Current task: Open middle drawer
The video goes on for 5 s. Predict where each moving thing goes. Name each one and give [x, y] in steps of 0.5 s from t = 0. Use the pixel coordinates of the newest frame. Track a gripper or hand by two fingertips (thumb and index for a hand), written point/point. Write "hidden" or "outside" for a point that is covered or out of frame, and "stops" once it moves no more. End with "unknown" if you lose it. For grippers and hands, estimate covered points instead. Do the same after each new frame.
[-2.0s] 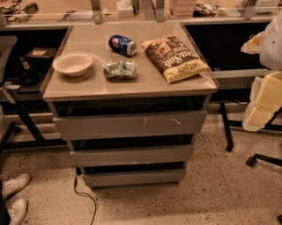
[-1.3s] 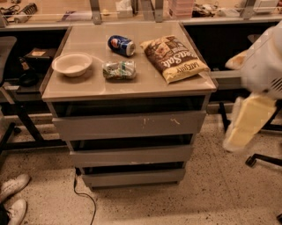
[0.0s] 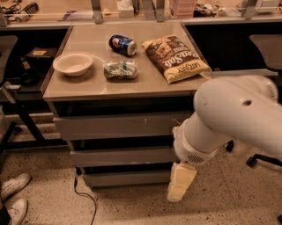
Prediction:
robot gripper: [172, 199]/[175, 131] [161, 204]/[169, 143] [158, 206]/[167, 147] [155, 197]/[164, 148] [153, 191]/[162, 148] [150, 188]/[159, 148] [148, 185]/[157, 148] [150, 179]/[159, 144] [150, 178]/[159, 145] [149, 180]/[158, 146] [148, 182]/[158, 148]
human hand: outside outside [4, 185]/[8, 209] outside outside outside [1, 182]/[8, 200] [1, 187]/[7, 203] [2, 176]/[11, 198] [4, 168]/[14, 195] outside

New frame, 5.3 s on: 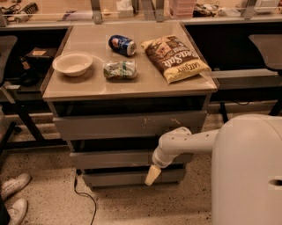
gray drawer: [131, 139] [131, 142] [132, 146] [132, 154] [132, 156] [133, 159] [133, 161] [133, 163] [133, 166] stops
robot gripper: [148, 184]/[157, 149] [148, 187]/[158, 153] [149, 189]/[159, 157] [151, 196]/[161, 163] [153, 203]/[163, 168] [155, 206]/[165, 171] [161, 214]/[172, 175] [168, 218]/[180, 181] [175, 222]/[187, 187] [178, 223]/[191, 190] [176, 223]/[189, 181]

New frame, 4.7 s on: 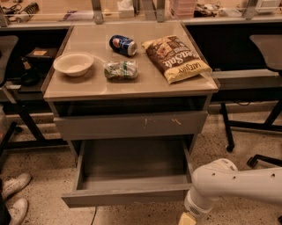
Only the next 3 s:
robot gripper: [177, 223]/[190, 189] [173, 223]/[186, 178] [166, 218]/[178, 171] [162, 217]/[173, 176] [160, 222]/[170, 185] [161, 223]/[172, 190] [163, 223]/[175, 192]

